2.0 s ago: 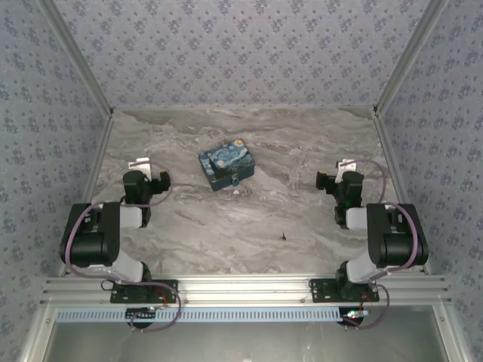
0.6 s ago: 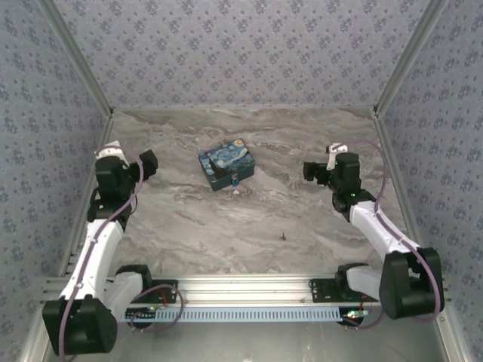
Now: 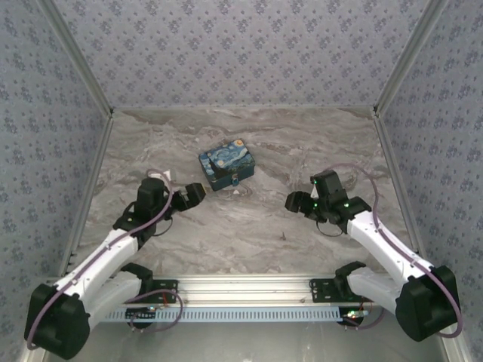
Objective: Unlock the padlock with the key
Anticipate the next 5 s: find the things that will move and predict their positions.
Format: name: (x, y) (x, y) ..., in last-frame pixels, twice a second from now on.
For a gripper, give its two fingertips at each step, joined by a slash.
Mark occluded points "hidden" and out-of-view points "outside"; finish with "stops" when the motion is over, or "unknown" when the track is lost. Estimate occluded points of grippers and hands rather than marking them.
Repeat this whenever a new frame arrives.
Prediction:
small key with black head: (283, 237) (283, 237) (283, 237) (283, 237) (283, 237) (283, 236) (285, 233) hidden (264, 173) (254, 170) (252, 167)
robot's left gripper: (183, 195)/(202, 188) (196, 195)/(216, 188) (198, 190)/(218, 183) (198, 188)/(218, 181) (197, 189)/(217, 182) (197, 189)/(217, 182) (200, 183)/(219, 175) (217, 168)/(230, 162) (243, 162)/(252, 159) (250, 164)/(256, 162) (252, 163)/(253, 163)
robot's right gripper: (289, 203)/(305, 210) (289, 226)/(296, 238) (288, 233)/(290, 243) (285, 235)/(287, 243) (284, 238)/(285, 243) (283, 239)/(283, 239) (286, 224)/(286, 224) (283, 199)/(283, 199) (264, 170)/(264, 170) (257, 172)/(257, 172) (256, 170)/(256, 170)

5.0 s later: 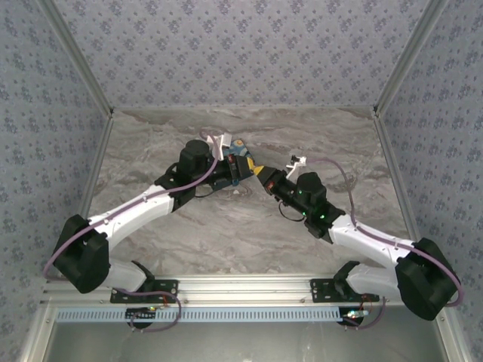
small key with black head: (252, 167) (248, 167) (248, 167) (248, 168) (248, 169) (249, 169) (256, 171) (273, 174) (289, 177) (294, 181) (294, 182)
robot's left gripper: (252, 163)/(252, 163) (247, 161)/(247, 161) (248, 162)/(248, 162) (249, 163)/(249, 163) (250, 163)/(250, 163) (249, 163)/(251, 164) (222, 148)/(240, 152) (214, 150)/(236, 153) (233, 154)/(253, 158) (248, 157)/(264, 160) (249, 162)/(264, 165)
robot's right gripper: (256, 170)/(256, 170) (260, 170)/(267, 175) (256, 168)/(259, 166) (247, 170)/(249, 168) (250, 170)/(251, 169) (251, 170)/(251, 170) (258, 172)/(258, 172) (282, 172)/(282, 172) (294, 179)/(294, 179) (296, 184)/(297, 184) (297, 185)/(297, 185)

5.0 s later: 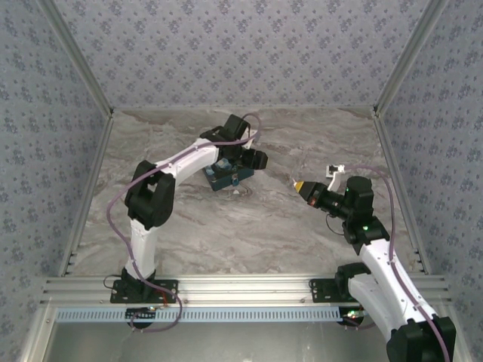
blue Starry Night tin box: (226, 164) (244, 163) (260, 173) (265, 178) stops
small blue padlock: (235, 180) (235, 179) (245, 187) (253, 194) (254, 194) (254, 194) (254, 194) hidden hidden hidden hidden
small key with black head: (294, 183) (296, 185) (310, 183) (318, 183) (319, 185) (303, 193) (294, 195) stops
robot's left gripper: (249, 163)/(264, 165) (254, 173)/(268, 176) (260, 185)/(274, 188) (272, 193)/(286, 196) (265, 183)/(282, 188) (233, 192)/(252, 198) (233, 196)/(249, 201) (241, 196)/(254, 200) (244, 194)/(257, 198) (248, 193)/(259, 196) (250, 191)/(260, 195)
robot's right gripper: (297, 185)/(297, 185) (298, 187)/(298, 187) (310, 185)/(311, 185) (321, 186)/(321, 186) (320, 187)/(320, 187) (302, 197)/(302, 197) (295, 198)/(295, 198) stops

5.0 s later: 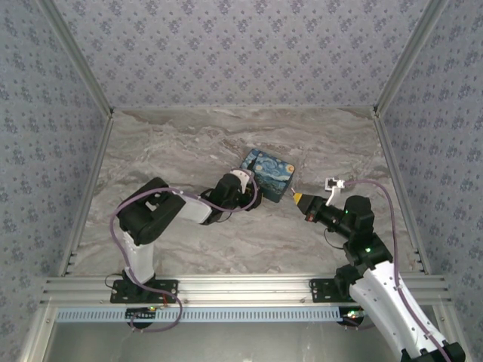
small key with black head: (294, 192) (294, 192) (293, 197) (292, 204) (291, 211) (289, 214) (287, 214) (282, 208) (278, 203) stops
robot's left gripper: (250, 191)/(260, 195) (253, 190)/(262, 194) (255, 191)/(261, 193) (258, 194)/(263, 196) (259, 196)/(263, 196) (265, 197)/(268, 196) (269, 198)/(271, 196) stops
robot's right gripper: (295, 196)/(295, 196) (295, 196)/(295, 196) (295, 197)/(295, 197) (295, 205)/(295, 205) (292, 216)/(292, 216) (290, 218)/(290, 218) (288, 218)/(288, 217) (282, 211)/(283, 211) (280, 205)/(280, 204) stops

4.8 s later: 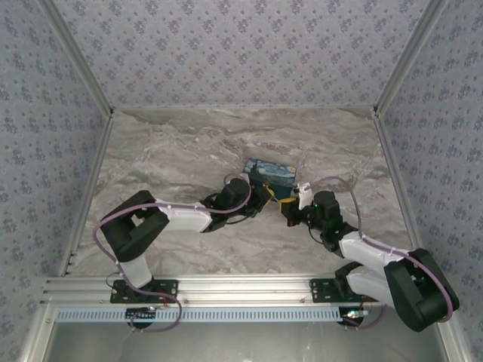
small blue padlock: (269, 193) (269, 193) (269, 192) (269, 190) (269, 192) (269, 195) (268, 198) (266, 200) stops
small key with black head: (277, 201) (276, 199) (275, 198) (274, 195) (273, 196) (273, 199) (272, 202) (271, 205) stops
robot's left gripper: (270, 197)/(272, 195) (270, 197)/(271, 195) (270, 196)/(271, 194) (270, 194)/(271, 192) (269, 191)/(270, 189) (269, 194)/(271, 191) (264, 206)/(270, 197) (242, 183)/(251, 172) (212, 180)/(224, 173) (217, 203)/(226, 195) (240, 209)/(246, 201)
robot's right gripper: (280, 202)/(280, 202) (279, 201)/(279, 201) (277, 199)/(278, 199) (276, 196)/(276, 196) (274, 192)/(274, 192) (275, 195)/(275, 195) (272, 202)/(273, 202) (272, 204)/(272, 204) (271, 207)/(271, 207) stops

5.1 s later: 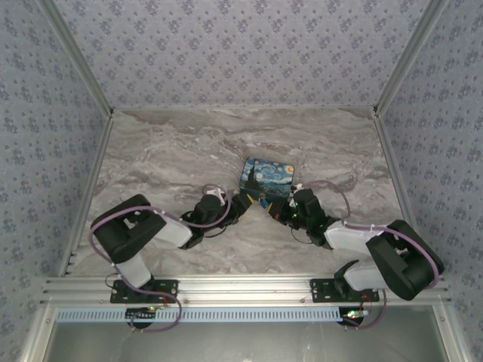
small blue padlock: (264, 202) (264, 202) (265, 202) (265, 202) (265, 202) (266, 202) (257, 203) stops
robot's left gripper: (247, 207)/(252, 200) (258, 210)/(261, 203) (262, 209)/(265, 204) (264, 208)/(265, 203) (265, 205)/(266, 202) (266, 204)/(266, 203) (258, 204)/(258, 203) stops
robot's right gripper: (269, 209)/(269, 209) (269, 209)/(270, 209) (269, 209)/(270, 209) (269, 209)/(270, 209) (269, 208)/(270, 209) (269, 208)/(273, 210) (273, 204)/(286, 205) (260, 216)/(279, 198) (263, 220)/(272, 203) (263, 213)/(268, 202) (262, 211)/(266, 202)

